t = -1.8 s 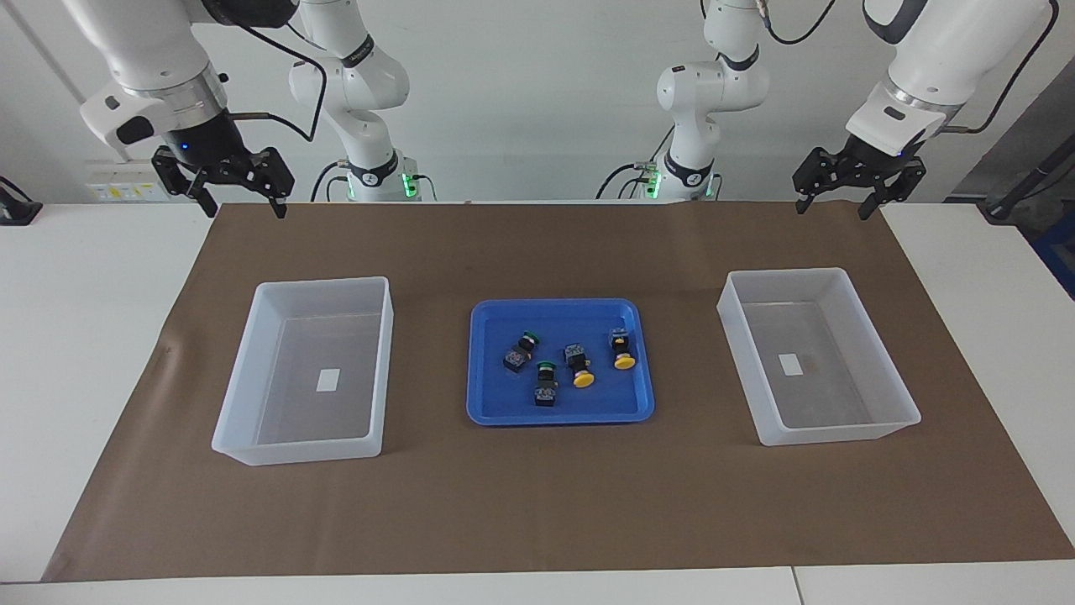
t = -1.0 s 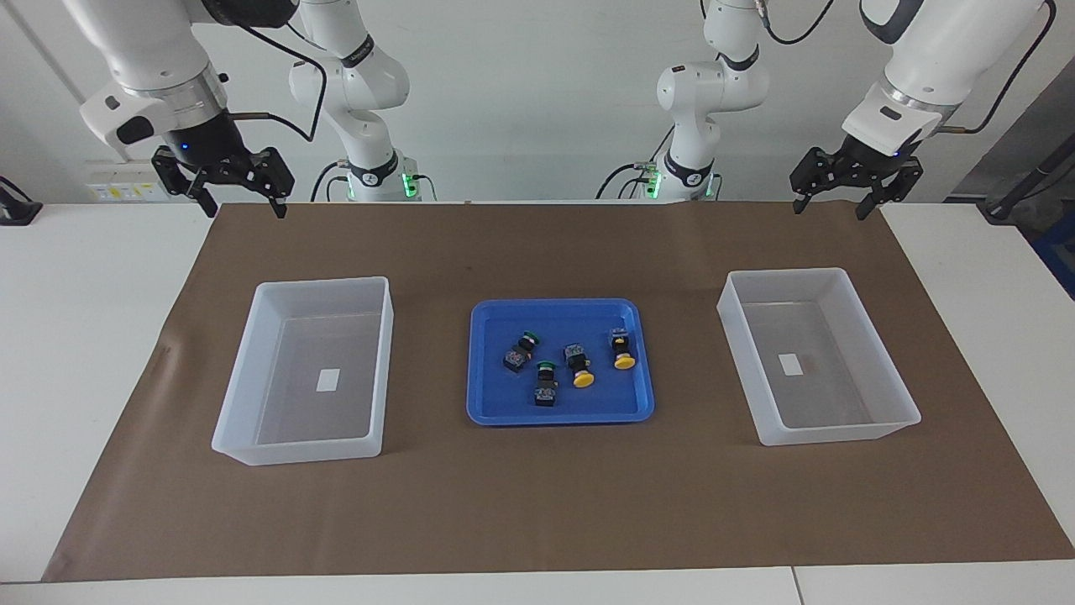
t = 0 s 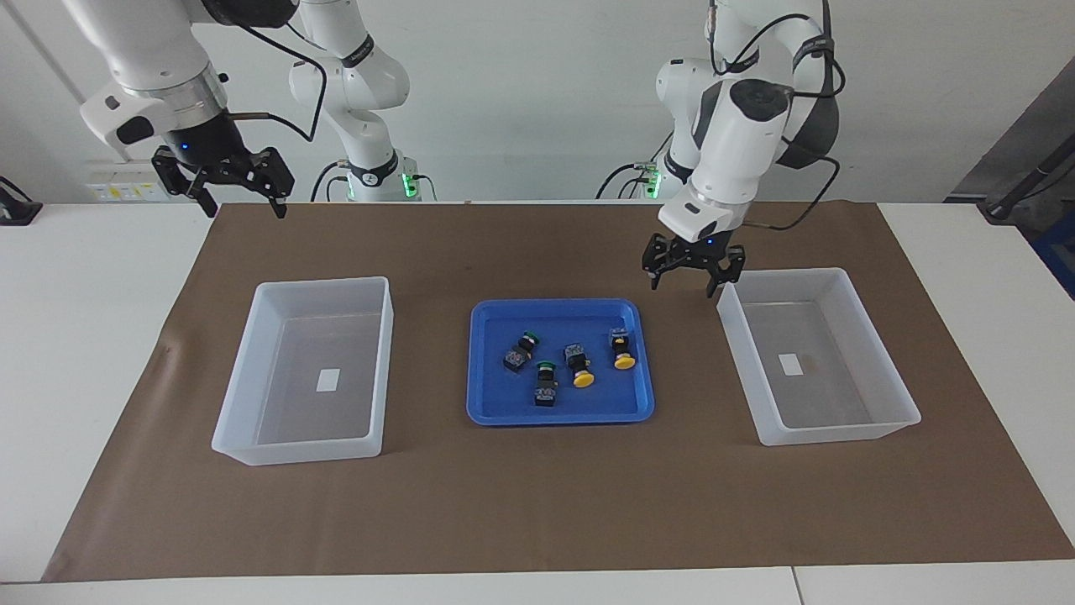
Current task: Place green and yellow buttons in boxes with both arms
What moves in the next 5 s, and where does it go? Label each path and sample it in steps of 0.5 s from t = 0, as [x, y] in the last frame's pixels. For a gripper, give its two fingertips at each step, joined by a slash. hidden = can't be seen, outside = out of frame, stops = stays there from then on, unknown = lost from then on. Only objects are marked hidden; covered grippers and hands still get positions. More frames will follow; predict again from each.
yellow push button: [621, 350] [621, 350] [621, 350] [617, 350] [620, 350] [668, 351] [763, 359] [825, 366] [830, 380] [816, 401] [806, 408]
robot's left gripper: [657, 288]/[707, 295] [622, 321]/[669, 327] [598, 339]/[642, 344] [587, 337]/[628, 341] [597, 339]/[614, 340] [643, 333]/[661, 332] [734, 345]/[753, 345] [808, 351]/[828, 352] [808, 364]/[827, 366] [795, 387]/[815, 390] [793, 380]/[845, 387]
robot's right gripper: [215, 213]/[279, 214] [215, 213]/[279, 214] [215, 213]/[279, 214] [215, 213]/[279, 214] [215, 213]/[279, 214] [215, 213]/[279, 214] [215, 213]/[279, 214] [216, 217]/[281, 218] [346, 293]/[403, 297] [484, 350]/[532, 359] [512, 386]/[560, 383]

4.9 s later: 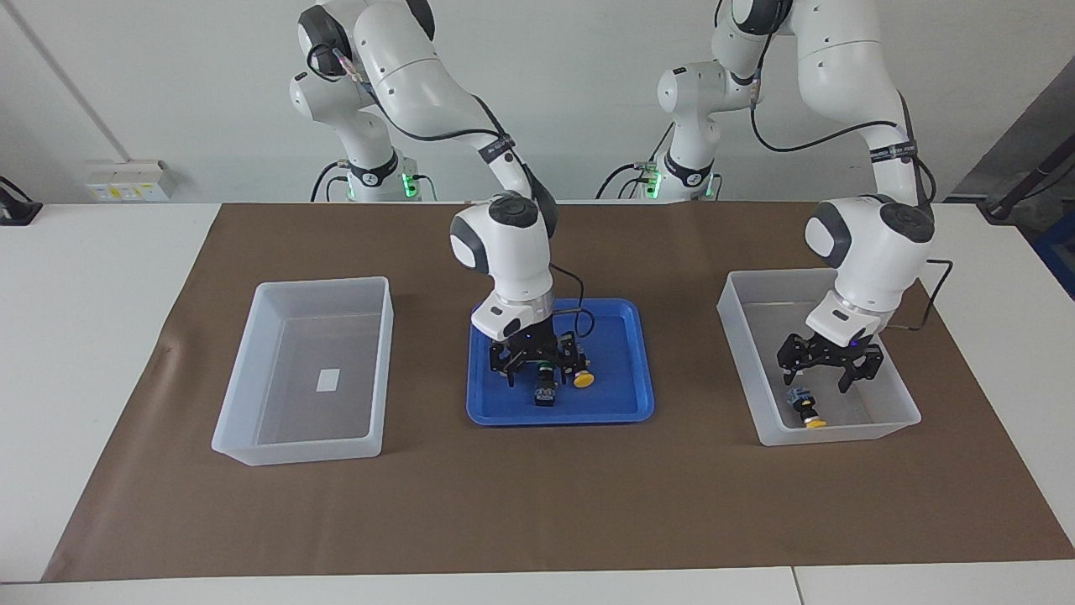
yellow push button: [578, 365] [578, 365] [578, 365] [578, 365] [578, 365] [578, 365] [581, 366] [681, 362] [780, 359] [835, 368] [841, 392]
green push button: [546, 383] [546, 383] [543, 385] [498, 372] [363, 382] [302, 392] [306, 407] stops
robot's left gripper: [791, 383]/[842, 390] [784, 358]/[839, 365] [679, 364]/[731, 369] [640, 367]/[689, 372] [583, 365]/[628, 368] [560, 363]/[603, 365] [571, 365]/[591, 365] [648, 365]/[669, 364] [771, 353]/[793, 352] [822, 361]/[844, 359] [825, 391]/[846, 387]
robot's right gripper: [513, 383]/[561, 381] [517, 389]/[562, 383] [532, 391]/[553, 388] [496, 377]/[521, 376] [351, 381]/[378, 383] [285, 394]/[308, 395] [278, 403]/[315, 405] [276, 376]/[329, 379] [410, 348]/[459, 357] [503, 343]/[546, 354] [507, 345]/[548, 357]

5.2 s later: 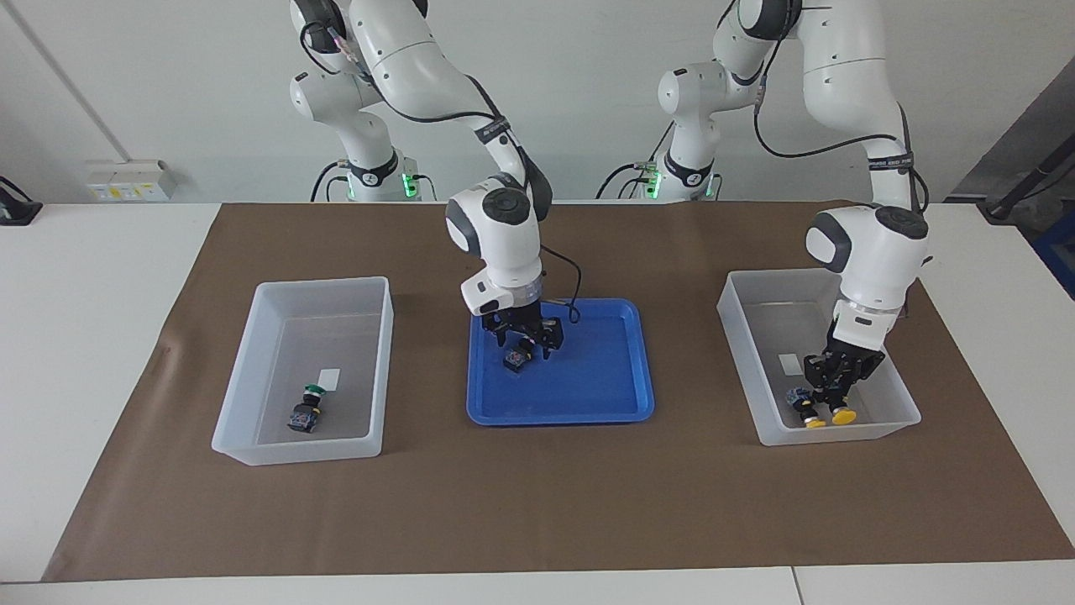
green push button: [521, 351] [521, 351] [475, 340] [345, 335] [331, 344] [338, 358] stops
robot's left gripper: [822, 400]/[842, 396] [814, 401]/[854, 394] [802, 364]/[851, 362] [760, 314]/[815, 318] [800, 253]/[863, 257] [808, 221]/[871, 225] [807, 194]/[868, 198] [807, 188]/[867, 192] [801, 192]/[859, 196] stops
robot's right gripper: [503, 345]/[545, 357] [512, 352]/[531, 357] [467, 338]/[488, 345] [319, 329]/[343, 334] [327, 344]/[349, 347] [327, 347]/[348, 350] [306, 346]/[353, 353] [264, 297]/[320, 305] [226, 229]/[287, 237] [203, 201]/[266, 205] [212, 209]/[275, 213]

